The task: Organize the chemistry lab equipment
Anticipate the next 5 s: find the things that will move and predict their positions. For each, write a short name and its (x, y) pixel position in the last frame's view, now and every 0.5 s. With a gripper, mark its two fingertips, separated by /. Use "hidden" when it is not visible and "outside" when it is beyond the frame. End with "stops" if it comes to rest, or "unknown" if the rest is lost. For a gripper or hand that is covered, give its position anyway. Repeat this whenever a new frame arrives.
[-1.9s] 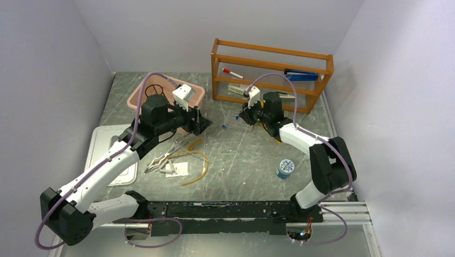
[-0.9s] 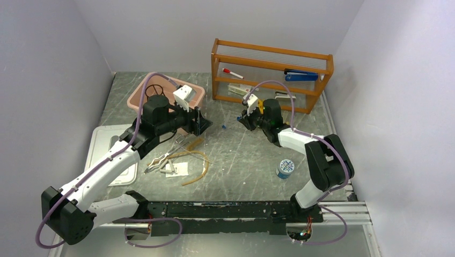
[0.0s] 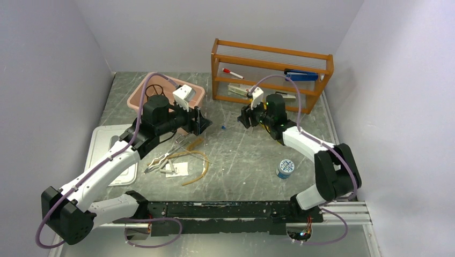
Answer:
blue-capped test tube: (229, 128) (229, 128) (229, 128) hidden hidden hidden hidden (214, 107) (212, 106) (211, 109) (212, 114)
robot's left gripper: (199, 113)/(211, 121) (188, 108)/(202, 114) (181, 106)/(196, 110) (181, 106)/(197, 111) (181, 106)/(196, 111) (181, 106)/(196, 111) (180, 106)/(197, 111) (194, 107)/(208, 113) (212, 110)/(214, 111) (214, 115)/(215, 115) (212, 121)/(212, 121)
robot's right gripper: (238, 118)/(246, 111) (229, 111)/(237, 106) (226, 131)/(231, 128) (226, 134)/(232, 130) (226, 134)/(230, 132) (223, 131)/(225, 129) (221, 126)/(222, 126) (212, 102)/(213, 102) (209, 102)/(210, 102) (209, 102)/(214, 101) (213, 109)/(218, 107)

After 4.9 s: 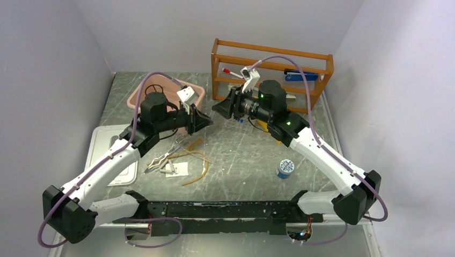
blue-capped test tube: (212, 114) (212, 114) (217, 115) (252, 118) (249, 122) (247, 121) (246, 122) (245, 123) (245, 123) (245, 123) hidden
robot's left gripper: (212, 120)/(212, 121) (211, 121)/(212, 122) (206, 115)/(214, 126) (201, 111)/(212, 122) (200, 111)/(211, 122) (200, 111)/(211, 122) (200, 111)/(211, 122) (199, 112)/(211, 122) (199, 112)/(211, 122) (199, 112)/(211, 122) (176, 115)/(192, 116)
robot's right gripper: (213, 107)/(219, 105) (212, 109)/(215, 108) (216, 106)/(217, 105) (250, 105)/(252, 104) (246, 113)/(248, 113) (244, 117)/(246, 116) (245, 118)/(246, 117) (245, 119)/(246, 118) (244, 122)/(248, 120) (245, 115)/(252, 112) (225, 125)/(233, 122)

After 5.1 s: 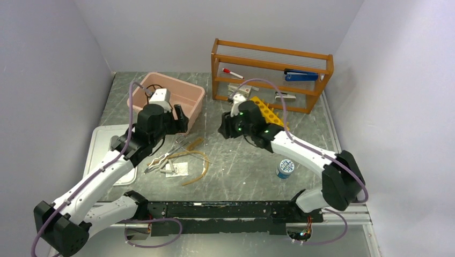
robot's left gripper: (171, 118)/(188, 118) (150, 117)/(168, 112) (151, 117)/(169, 113) (151, 117)/(169, 113) (159, 124)/(176, 117) (181, 133)/(190, 129) (187, 129)/(187, 129) (171, 96)/(172, 96) (164, 101)/(165, 101) (165, 113)/(165, 113) (165, 115)/(166, 114)
robot's right gripper: (219, 130)/(226, 127) (201, 159)/(207, 153) (203, 160)/(205, 158) (205, 158)/(206, 157) (203, 155)/(204, 154) (195, 146)/(195, 145) (189, 146)/(195, 141) (201, 124)/(212, 118) (206, 130)/(216, 124) stops

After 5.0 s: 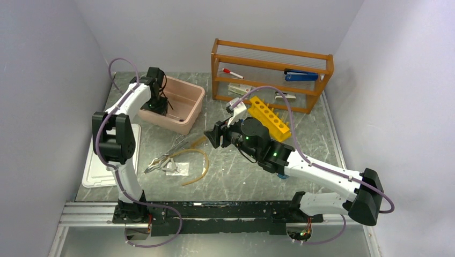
robot's left gripper: (165, 115)/(166, 114) (162, 115)/(164, 112) (158, 101)/(160, 98) (157, 101)/(170, 96) (195, 121)/(208, 129) (220, 162)/(228, 173) (230, 175)/(231, 177) (232, 146)/(233, 146) (185, 76)/(185, 76) (185, 91)/(186, 91) (189, 94)/(192, 94)
robot's right gripper: (205, 131)/(215, 125) (205, 131)/(215, 125) (209, 139)/(221, 133) (224, 156)/(235, 151) (240, 140)/(250, 142) (245, 140)/(254, 143) (246, 141)/(255, 145) (247, 138)/(256, 142) (246, 138)/(255, 142) stops

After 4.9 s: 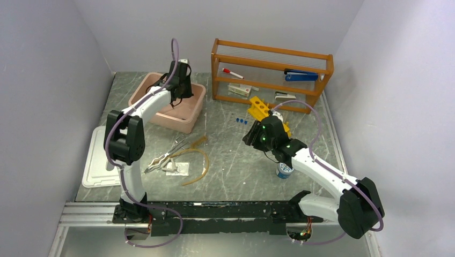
tan rubber tubing: (196, 163) (196, 163) (196, 163) (196, 163) (196, 163) (196, 163) (197, 164) (199, 154) (201, 147) stops
robot's left gripper: (190, 94)/(190, 94) (186, 94)/(195, 93) (177, 85)/(191, 84) (166, 128)/(180, 128) (159, 137)/(173, 133) (152, 135)/(171, 129) (150, 135)/(168, 129) (164, 136)/(178, 128) (182, 128)/(193, 126) (193, 121)/(199, 129) (200, 129)/(202, 134)
robot's right gripper: (244, 139)/(253, 142) (243, 139)/(252, 142) (241, 139)/(250, 141) (216, 145)/(226, 144) (203, 153)/(211, 150) (202, 155)/(207, 152) (205, 154)/(205, 154) (211, 141)/(211, 141) (208, 128)/(208, 128) stops

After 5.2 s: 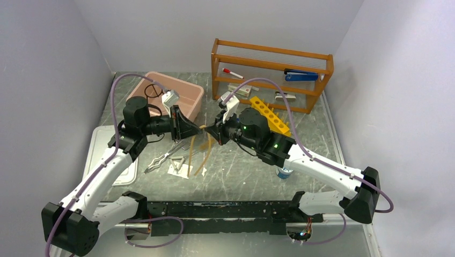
tan rubber tubing: (200, 148) (193, 121) (178, 94) (179, 98) (176, 91) (176, 94) (177, 96) (177, 99) (177, 102) stops
robot's left gripper: (201, 130)/(202, 130) (193, 115)/(193, 115) (178, 79)/(178, 79) (177, 85)/(177, 85) (172, 69)/(172, 69) (175, 83)/(175, 83) (175, 90)/(175, 90) (174, 99)/(174, 99) (167, 97)/(177, 90) (161, 88)/(173, 85) (183, 127)/(197, 132)
robot's right gripper: (206, 128)/(206, 128) (204, 128)/(211, 123) (212, 124)/(221, 119) (214, 127)/(223, 122) (214, 128)/(222, 124) (211, 131)/(219, 126) (210, 131)/(219, 127) (210, 132)/(218, 127) (210, 132)/(218, 127) (208, 132)/(217, 128) (207, 139)/(215, 137)

